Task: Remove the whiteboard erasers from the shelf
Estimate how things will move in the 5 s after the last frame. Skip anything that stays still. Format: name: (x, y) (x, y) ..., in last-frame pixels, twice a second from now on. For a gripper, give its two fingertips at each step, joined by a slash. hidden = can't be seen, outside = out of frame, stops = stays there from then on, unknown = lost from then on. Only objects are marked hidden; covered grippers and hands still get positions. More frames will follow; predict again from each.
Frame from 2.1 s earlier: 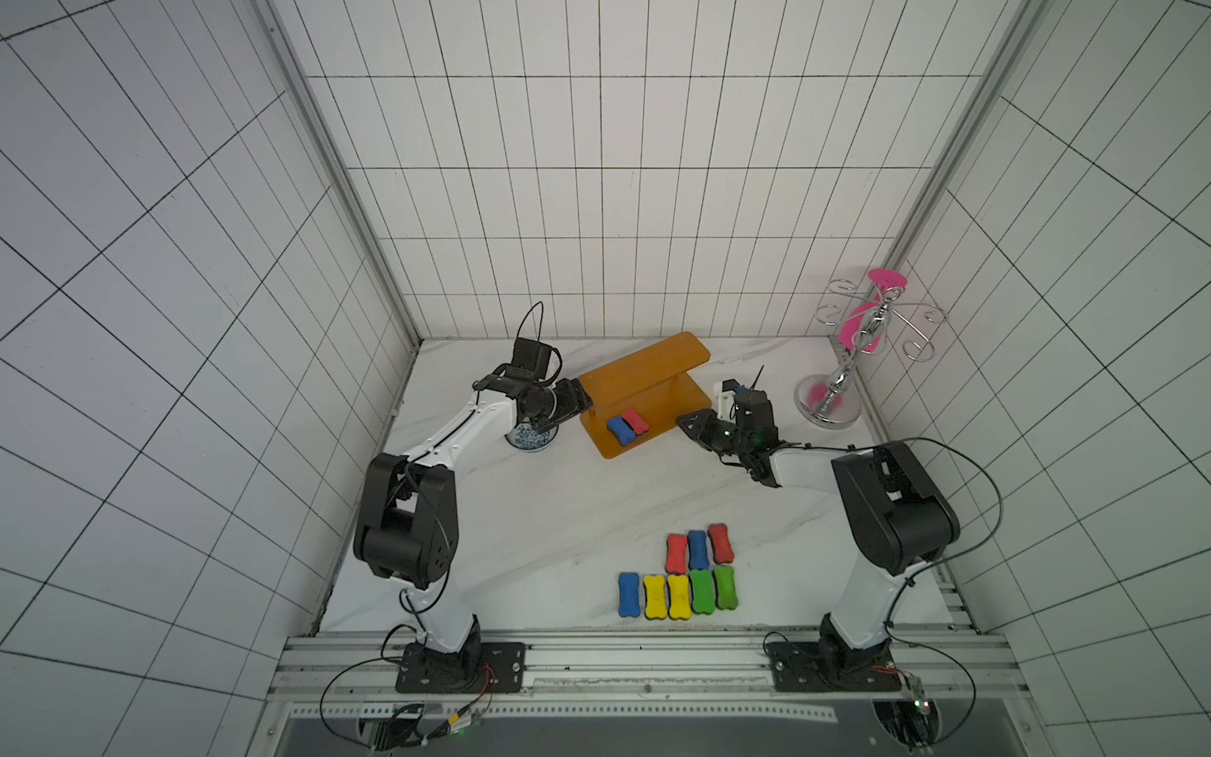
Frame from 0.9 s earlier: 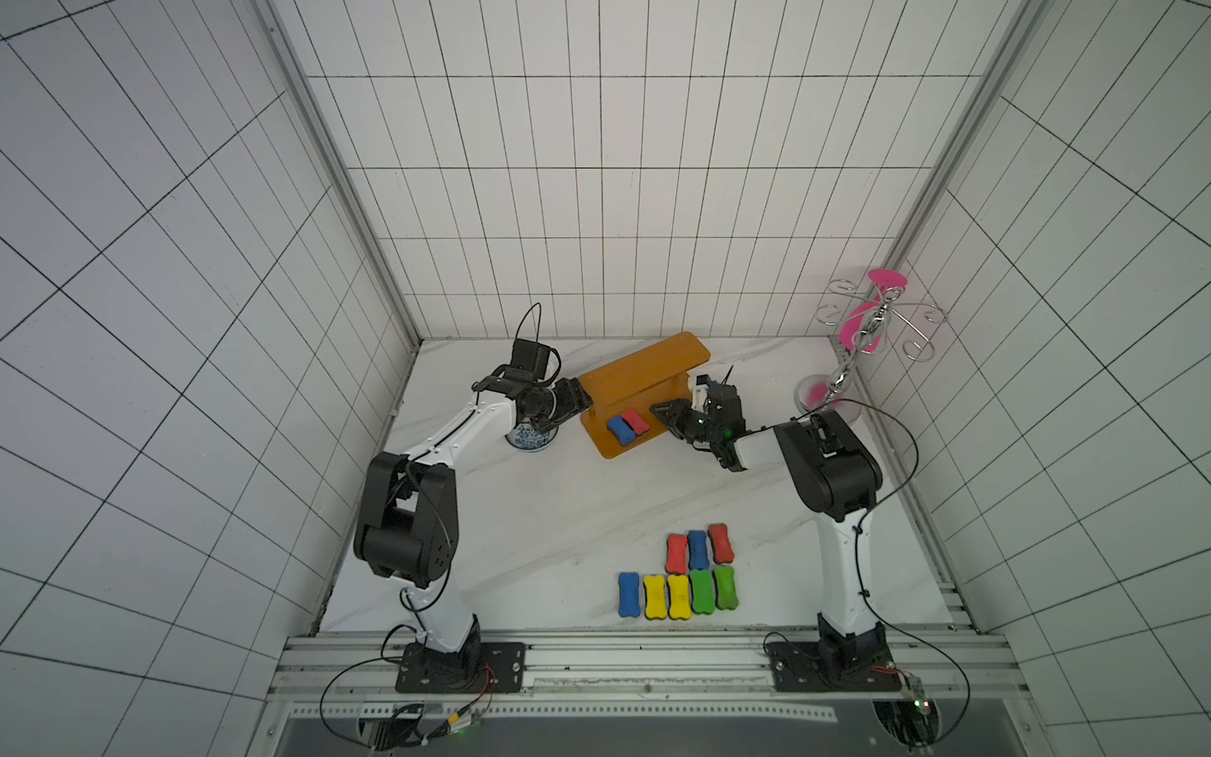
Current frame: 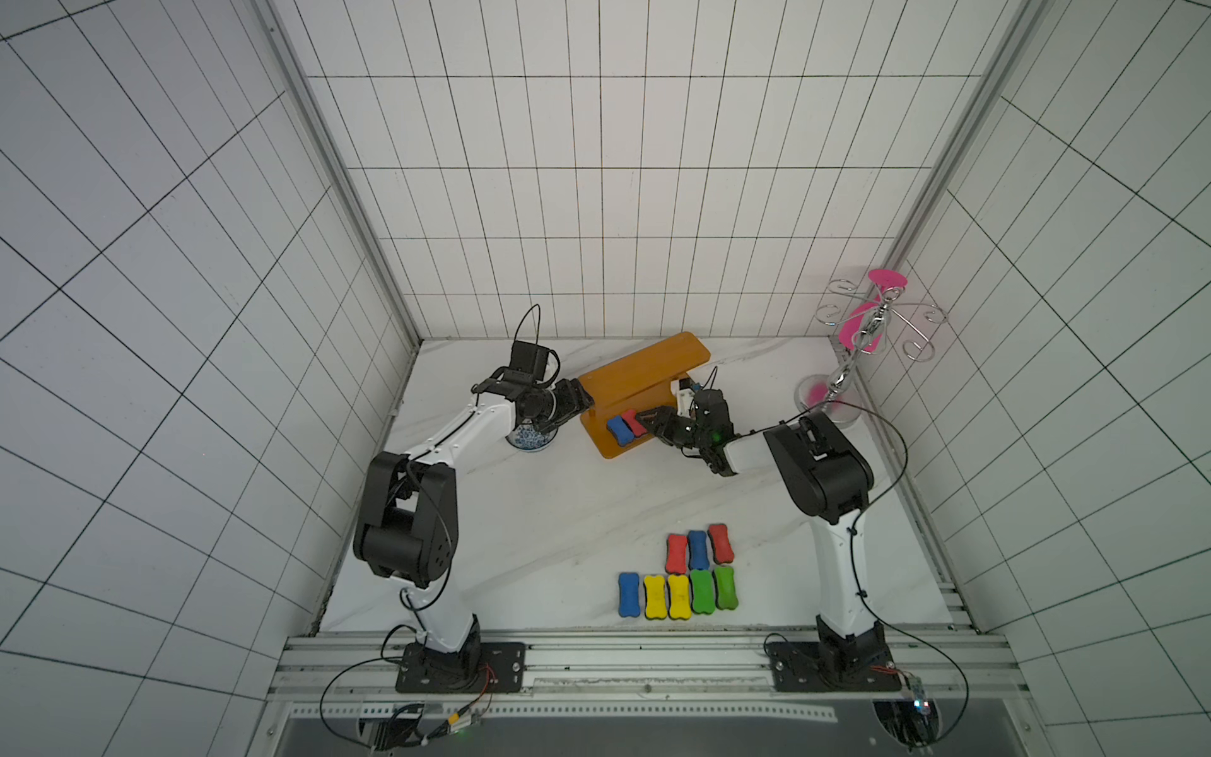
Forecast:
red whiteboard eraser: (634, 422) (642, 428) (647, 462) (648, 521) (652, 546) (650, 553) stops
robot's left gripper: (568, 418)/(593, 403) (566, 418)/(592, 402) (563, 419)/(590, 403) (557, 443)/(585, 429) (555, 443)/(583, 429) (554, 443)/(582, 429) (553, 442)/(581, 428) (553, 442)/(581, 428) (555, 431)/(583, 415) (565, 402)/(591, 386) (568, 405)/(593, 390)
robot's right gripper: (637, 417)/(644, 422) (649, 426)/(649, 427) (653, 458)/(654, 458) (659, 528)/(660, 529) (657, 542)/(658, 542) (656, 549)/(658, 549) (662, 556)/(667, 559) (660, 552)/(668, 555) (655, 490)/(665, 493) (639, 415)/(647, 420) (626, 418)/(634, 424)

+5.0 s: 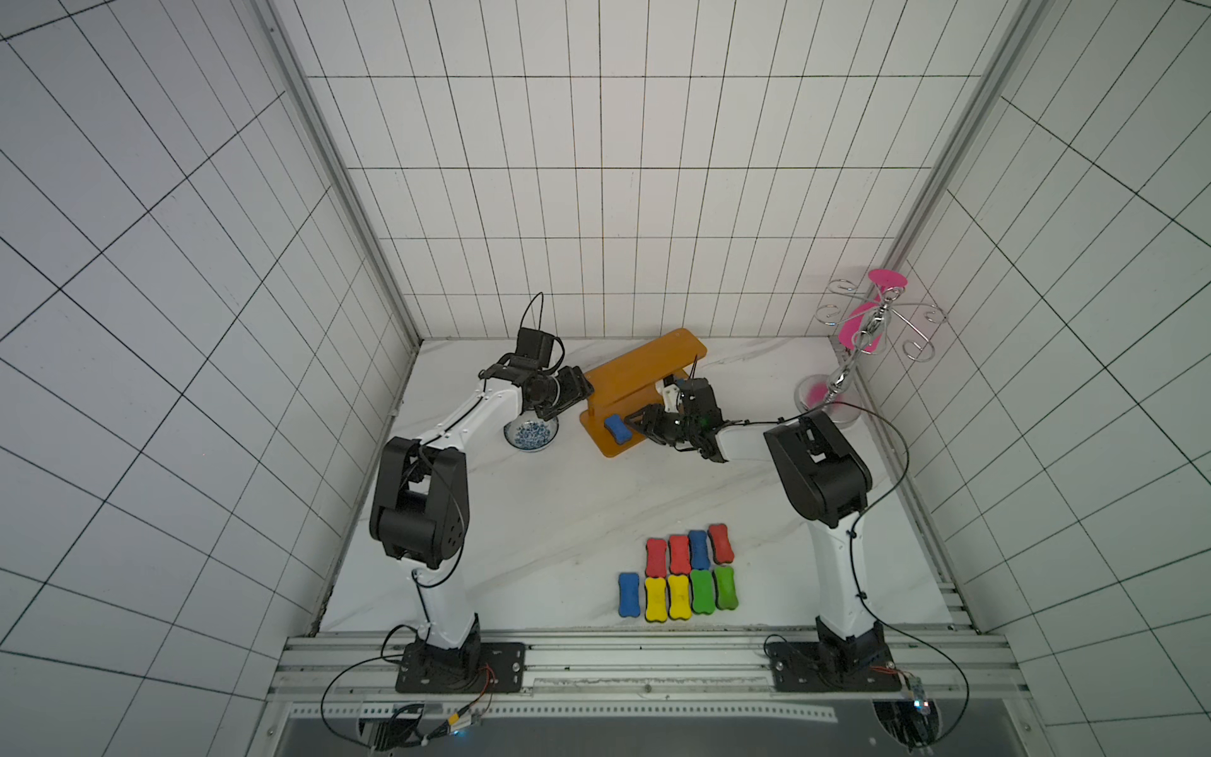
blue whiteboard eraser: (617, 430) (617, 432) (617, 435) (619, 480) (621, 532) (628, 540) (630, 547) stops
robot's left gripper: (568, 405)/(593, 390) (568, 405)/(593, 390) (567, 405)/(592, 390) (557, 417)/(583, 402) (542, 462)/(571, 450) (537, 461)/(567, 449) (536, 461)/(566, 449) (535, 461)/(565, 448) (535, 460)/(565, 448) (530, 457)/(562, 444) (505, 431)/(549, 419)
robot's right gripper: (626, 418)/(634, 424) (617, 419)/(625, 423) (624, 427)/(625, 427) (625, 439)/(626, 440) (627, 523)/(629, 524) (636, 534)/(637, 534) (638, 543)/(639, 544) (638, 545)/(641, 546) (638, 544)/(643, 547) (638, 527)/(647, 530) (695, 463)/(743, 457)

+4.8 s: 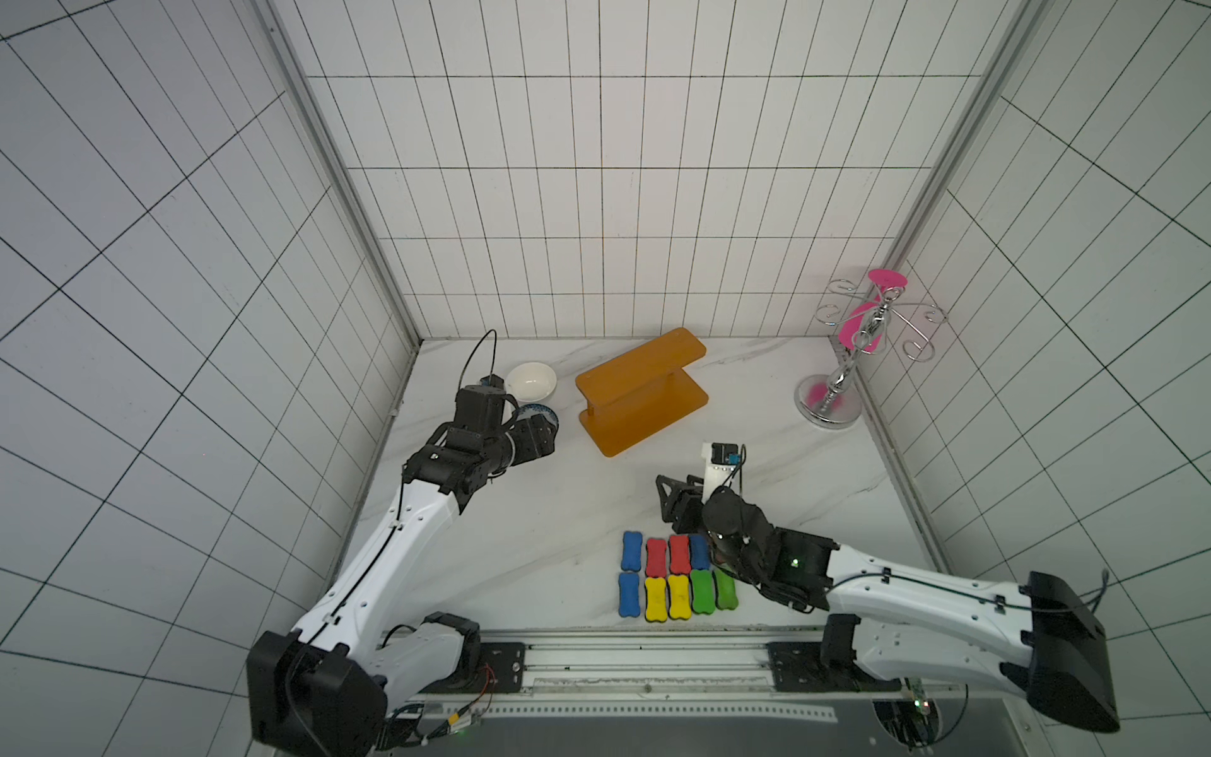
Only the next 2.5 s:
robot's left gripper: (517, 442)/(554, 429) (471, 442)/(515, 424) (468, 449)/(513, 442) (462, 434)/(506, 428) (458, 427)/(501, 419) (458, 427)/(501, 419)
robot's right gripper: (659, 478)/(689, 478) (762, 449)/(818, 450) (785, 451)/(836, 456) (807, 435)/(855, 448) (805, 431)/(852, 444) (798, 433)/(845, 443)

